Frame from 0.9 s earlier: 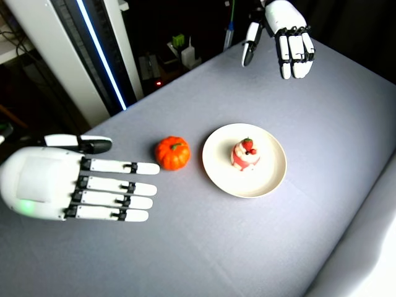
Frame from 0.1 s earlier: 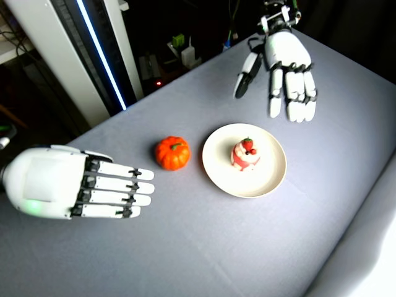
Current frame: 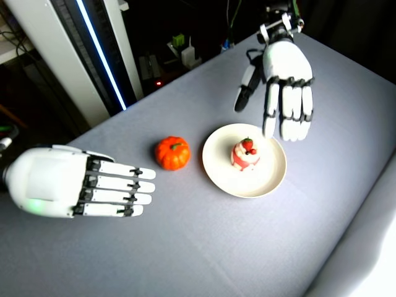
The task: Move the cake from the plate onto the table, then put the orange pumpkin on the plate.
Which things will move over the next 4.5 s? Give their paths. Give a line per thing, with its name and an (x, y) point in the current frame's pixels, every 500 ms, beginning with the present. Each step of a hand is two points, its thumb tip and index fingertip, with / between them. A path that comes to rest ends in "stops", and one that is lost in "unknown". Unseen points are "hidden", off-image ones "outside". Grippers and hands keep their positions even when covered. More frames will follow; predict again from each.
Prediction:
small strawberry cake: (246, 155) (246, 155) (245, 148) (260, 102) (257, 89) (251, 95) (249, 98) stops
left robot hand: (114, 161)/(155, 174) (112, 168)/(163, 171) (109, 169)/(163, 170) (110, 168)/(163, 168) (110, 168)/(163, 167) (124, 160)/(173, 153) (158, 146)/(199, 128) (182, 142)/(219, 126) (207, 138)/(240, 123) (224, 135)/(254, 122)
right robot hand: (238, 111)/(267, 137) (234, 134)/(252, 169) (241, 139)/(253, 162) (257, 92)/(269, 119) (251, 82)/(265, 103) (241, 86)/(266, 104) (235, 76)/(270, 94) (234, 72)/(273, 88) (232, 68)/(275, 81) (231, 66)/(277, 76)

